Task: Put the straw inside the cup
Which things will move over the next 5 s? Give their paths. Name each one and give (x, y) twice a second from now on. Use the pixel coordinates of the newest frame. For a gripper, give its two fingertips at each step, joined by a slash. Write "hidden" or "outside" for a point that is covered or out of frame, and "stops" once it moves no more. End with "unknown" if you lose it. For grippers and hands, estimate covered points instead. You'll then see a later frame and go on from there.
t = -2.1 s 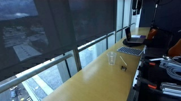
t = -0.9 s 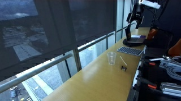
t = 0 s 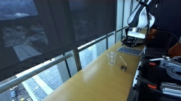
white straw: (123, 61) (123, 61) (123, 61) (123, 61) (123, 61) (121, 60) (121, 60) (122, 58) (123, 53) (122, 49) (121, 47)
gripper: (131, 47)/(122, 46) (128, 55)/(120, 54) (126, 59)/(118, 58) (126, 61)/(118, 59) (124, 61)/(119, 60) (122, 61)/(121, 61) (122, 61)/(121, 61) (122, 59)/(122, 58) (124, 54)/(123, 54) (125, 50)/(124, 50) (123, 49)/(121, 48)

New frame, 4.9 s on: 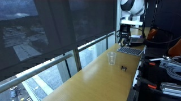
white straw: (122, 47) (119, 48) (116, 50) (114, 51) (113, 51) (113, 51) (113, 51) (114, 50) (114, 48) (113, 49) (113, 51)
gripper: (123, 48)/(122, 48) (120, 49)/(119, 49) (116, 50)/(115, 50) (115, 52)/(114, 52) (115, 52)/(114, 52) (114, 53)/(113, 53) (114, 53)/(113, 53) (115, 50)/(114, 50) (115, 48)/(114, 48) (115, 49)/(114, 49) (114, 51)/(113, 51)

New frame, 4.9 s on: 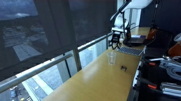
white straw: (113, 50) (112, 52) (112, 56) (111, 59) stops
gripper: (114, 50)/(113, 50) (114, 52)/(113, 52) (114, 53)/(112, 52) (117, 52)/(109, 50) (116, 49)/(107, 47) (116, 46)/(106, 44) (119, 41)/(109, 41) (113, 43)/(105, 43) (111, 47)/(103, 48) (112, 47)/(105, 49) (112, 45)/(106, 46)

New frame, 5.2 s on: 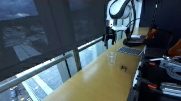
gripper: (113, 45)/(106, 46) (113, 45)/(106, 47) (112, 46)/(106, 48) (111, 46)/(104, 48) (111, 47)/(104, 49) (111, 45)/(104, 47) (111, 46)/(104, 47) (110, 48)/(104, 49) (111, 46)/(105, 48) (112, 45)/(106, 47) (113, 43)/(106, 45)

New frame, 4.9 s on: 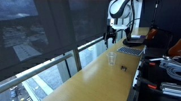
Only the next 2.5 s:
gripper: (113, 43)/(106, 44) (113, 46)/(106, 47) (112, 48)/(106, 50) (113, 47)/(107, 49) (114, 45)/(107, 46) (113, 41)/(107, 42)

